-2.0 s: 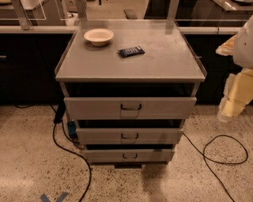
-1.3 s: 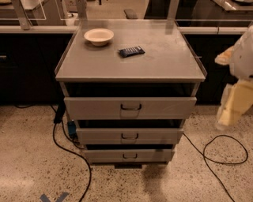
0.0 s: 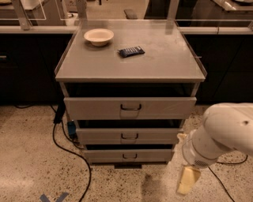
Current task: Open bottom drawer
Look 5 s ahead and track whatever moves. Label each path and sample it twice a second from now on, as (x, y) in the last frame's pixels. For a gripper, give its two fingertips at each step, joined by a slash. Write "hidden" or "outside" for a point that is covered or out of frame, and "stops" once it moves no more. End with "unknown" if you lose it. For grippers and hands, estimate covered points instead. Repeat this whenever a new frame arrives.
white robot gripper with yellow fingers: (178, 135)/(180, 193) (170, 145)/(172, 200) (165, 147)/(168, 197) (162, 144)/(166, 188) (159, 146)/(163, 186) (153, 153)/(156, 190) (152, 153)/(155, 190) (145, 153)/(148, 188) (143, 152)/(145, 187) (148, 150)/(149, 182) (146, 149)/(148, 181)

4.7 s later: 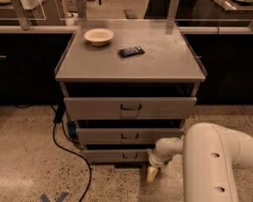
white robot gripper with yellow fingers: (148, 150)/(149, 182) (145, 149)/(147, 180) (144, 148)/(147, 178) (145, 148)/(148, 176) (148, 150)/(150, 179) (148, 152)/(151, 181) (145, 153)/(148, 181) (144, 154)/(146, 182) (144, 153)/(147, 182) (144, 152)/(148, 183) (145, 153)/(150, 184)

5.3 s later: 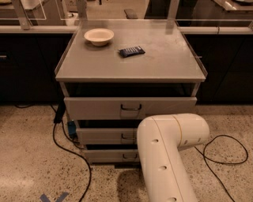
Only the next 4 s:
white robot gripper with yellow fingers: (145, 152)/(151, 184) (148, 152)/(152, 183) (151, 151)/(153, 182) (150, 150)/(153, 180) (150, 149)/(152, 179) (148, 148)/(151, 178) (147, 147)/(149, 177) (148, 151)/(151, 183) (149, 159)/(153, 192)

